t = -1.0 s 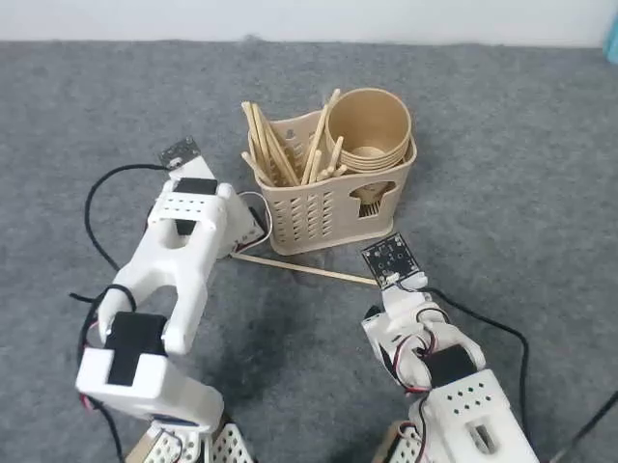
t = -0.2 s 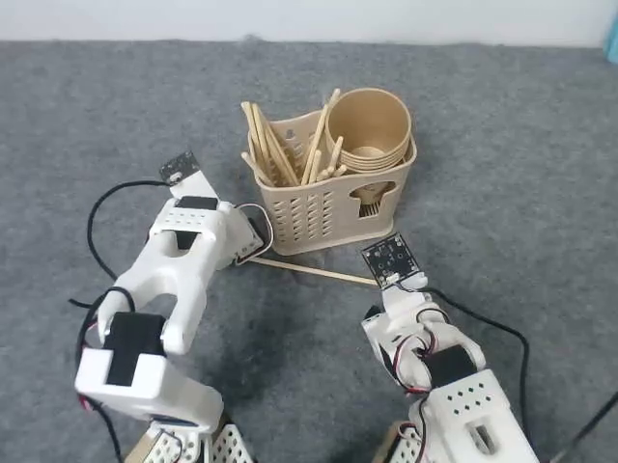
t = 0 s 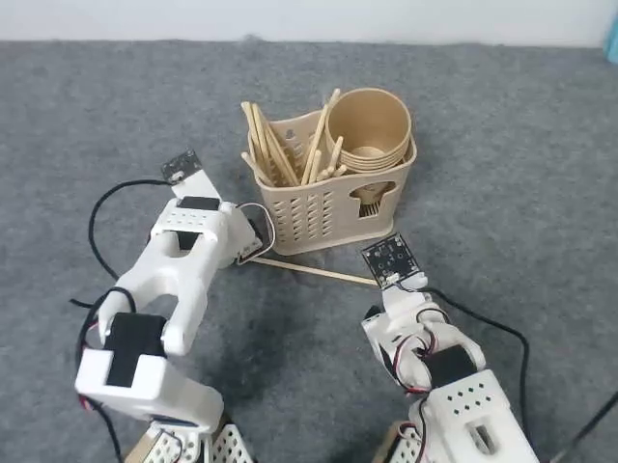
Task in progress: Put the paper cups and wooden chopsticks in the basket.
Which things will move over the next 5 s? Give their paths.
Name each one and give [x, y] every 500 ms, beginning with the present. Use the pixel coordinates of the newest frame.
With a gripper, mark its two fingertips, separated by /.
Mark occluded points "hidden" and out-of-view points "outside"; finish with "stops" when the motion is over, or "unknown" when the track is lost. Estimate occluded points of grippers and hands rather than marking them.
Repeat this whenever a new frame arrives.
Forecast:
wooden chopstick: [300, 268] [251, 351] [251, 351] [251, 351] [247, 344] [226, 309] [204, 248] [179, 150] [154, 52] [223, 81] [264, 110]
left gripper: [216, 267]/[240, 247] [217, 265]/[241, 248] [212, 258]/[242, 251] [219, 269]/[254, 268] [225, 264]/[242, 262] [202, 230]/[214, 228] [167, 174]/[177, 173] [113, 87]/[126, 86] [60, 0]/[75, 0] [170, 7]/[184, 6] [222, 19]/[245, 19]

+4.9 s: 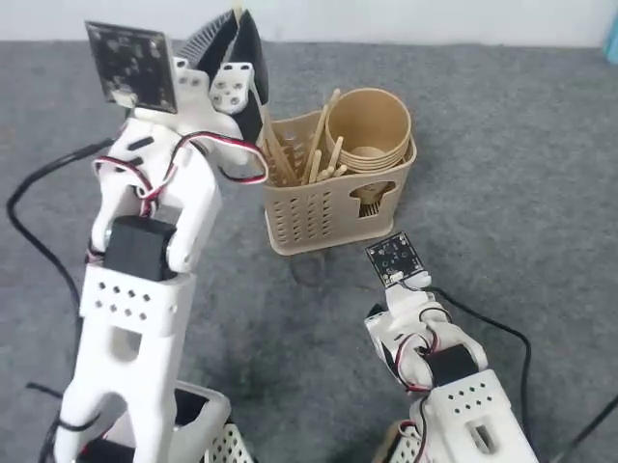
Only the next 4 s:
wooden chopstick: [263, 100] [269, 150] stops
left gripper: [234, 11]/[246, 10] [173, 55]/[239, 59] [98, 162]/[105, 161] [153, 211]/[159, 210] [171, 238]/[177, 237] [179, 268]/[185, 268] [183, 295]/[189, 295] stops
right gripper: [380, 311]/[386, 308] [380, 311]/[386, 308] [392, 305]/[398, 303] [451, 281]/[457, 281] [454, 290]/[460, 290] [447, 310]/[452, 309] [444, 324]/[450, 323] stops

